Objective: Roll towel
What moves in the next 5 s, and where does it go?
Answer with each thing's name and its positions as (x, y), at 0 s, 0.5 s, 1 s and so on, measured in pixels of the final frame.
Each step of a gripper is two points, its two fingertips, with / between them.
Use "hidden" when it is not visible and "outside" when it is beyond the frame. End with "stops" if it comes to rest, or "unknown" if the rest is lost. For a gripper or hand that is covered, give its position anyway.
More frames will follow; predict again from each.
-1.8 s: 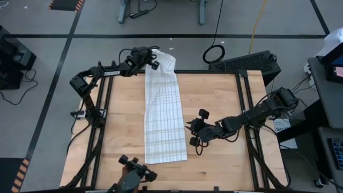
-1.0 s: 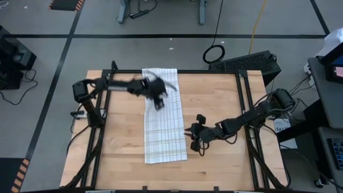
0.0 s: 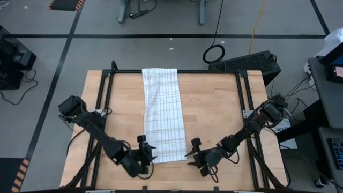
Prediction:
robot's left gripper: (157, 148)/(157, 156) (154, 160)/(153, 172) (152, 163)/(151, 173) (153, 158)/(153, 166) (153, 156)/(153, 159) (153, 161)/(153, 161) (155, 162)/(155, 162) (157, 161)/(157, 161) (158, 159)/(158, 159) (158, 159)/(158, 159) (154, 162)/(154, 162)
robot's right gripper: (187, 163)/(185, 156) (184, 165)/(183, 158) (183, 159)/(183, 157) (184, 158)/(184, 158) (184, 158)/(184, 158) (188, 165)/(187, 162) (191, 166)/(189, 159) (189, 165)/(187, 159) (185, 163)/(183, 157) (185, 162)/(185, 160) (186, 170)/(186, 170)

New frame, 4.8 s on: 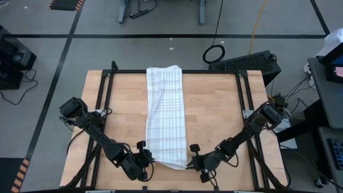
robot's left gripper: (155, 160)/(155, 160) (154, 159)/(154, 159) (157, 155)/(157, 155) (155, 153)/(155, 153) (155, 154)/(155, 154) (149, 157)/(151, 165) (151, 163)/(153, 173) (153, 162)/(154, 170) (153, 178)/(153, 179) (158, 167)/(158, 167) (158, 165)/(158, 165)
robot's right gripper: (186, 168)/(185, 168) (188, 167)/(187, 166) (189, 169)/(187, 161) (184, 168)/(182, 160) (180, 162)/(180, 161) (178, 159)/(178, 159) (177, 157)/(177, 157) (176, 156)/(176, 156) (181, 171)/(181, 171) (187, 170)/(186, 167) (193, 172)/(191, 164)

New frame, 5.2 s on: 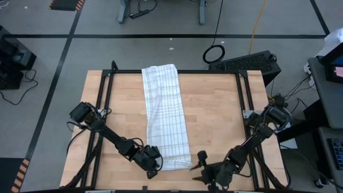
robot's left gripper: (159, 165)/(159, 165) (159, 164)/(159, 165) (159, 164)/(159, 165) (156, 165)/(156, 171) (152, 164)/(151, 174) (157, 164)/(158, 173) (151, 159)/(152, 170) (150, 166)/(151, 176) (151, 168)/(151, 169) (153, 165)/(153, 166) (150, 169)/(151, 174)
robot's right gripper: (192, 178)/(190, 170) (185, 171)/(184, 163) (184, 167)/(183, 159) (184, 163)/(184, 161) (184, 161)/(184, 160) (182, 161)/(182, 160) (182, 162)/(182, 161) (182, 162)/(182, 161) (182, 165)/(182, 163) (181, 165)/(181, 158) (183, 171)/(182, 165)

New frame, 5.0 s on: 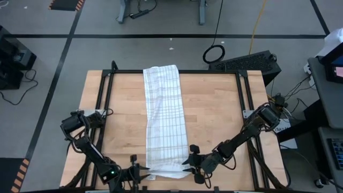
robot's left gripper: (150, 169)/(151, 174) (149, 177)/(149, 185) (152, 162)/(153, 169) (150, 149)/(151, 156) (150, 157)/(151, 164) (153, 154)/(154, 161) (153, 153)/(155, 160) (151, 162)/(152, 171) (151, 167)/(152, 180) (151, 166)/(152, 171) (151, 173)/(151, 174)
robot's right gripper: (183, 171)/(182, 165) (183, 174)/(182, 168) (181, 166)/(180, 161) (181, 156)/(181, 151) (188, 173)/(185, 165) (185, 173)/(182, 166) (184, 171)/(183, 169) (179, 166)/(179, 166) (175, 159)/(175, 159) (176, 156)/(176, 156) (184, 164)/(184, 164)

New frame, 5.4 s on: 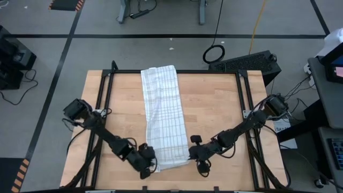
white checked towel: (164, 117) (164, 117) (164, 117) (164, 117) (164, 117) (164, 117) (164, 117) (164, 118) (165, 119) (165, 120) (165, 125)
robot's left gripper: (154, 165)/(154, 166) (154, 161)/(155, 162) (155, 162)/(155, 162) (154, 160)/(154, 163) (152, 157)/(151, 164) (156, 162)/(155, 176) (155, 157)/(156, 168) (156, 162)/(156, 163) (157, 163)/(157, 164) (156, 162)/(157, 163) (155, 169)/(155, 169)
robot's right gripper: (189, 160)/(189, 160) (190, 167)/(188, 162) (178, 165)/(177, 158) (177, 161)/(178, 155) (177, 161)/(178, 156) (177, 162)/(178, 156) (178, 164)/(178, 158) (186, 169)/(185, 162) (187, 172)/(185, 160) (184, 169)/(182, 158) (184, 172)/(184, 170)

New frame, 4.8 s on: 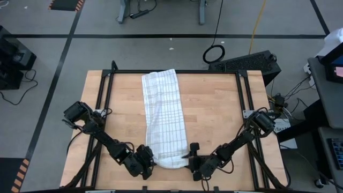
robot's left gripper: (156, 163)/(156, 164) (153, 174)/(153, 175) (151, 166)/(151, 170) (144, 165)/(143, 174) (151, 168)/(150, 177) (153, 161)/(153, 169) (154, 168)/(154, 169) (157, 166)/(157, 167) (159, 167)/(159, 168) (157, 163)/(158, 168) (154, 158)/(153, 169)
robot's right gripper: (182, 165)/(182, 158) (184, 177)/(183, 176) (182, 170)/(182, 170) (181, 168)/(181, 167) (180, 166)/(180, 166) (180, 166)/(180, 166) (181, 167)/(182, 165) (186, 171)/(184, 162) (182, 171)/(181, 161) (182, 168)/(181, 161) (180, 167)/(180, 164)

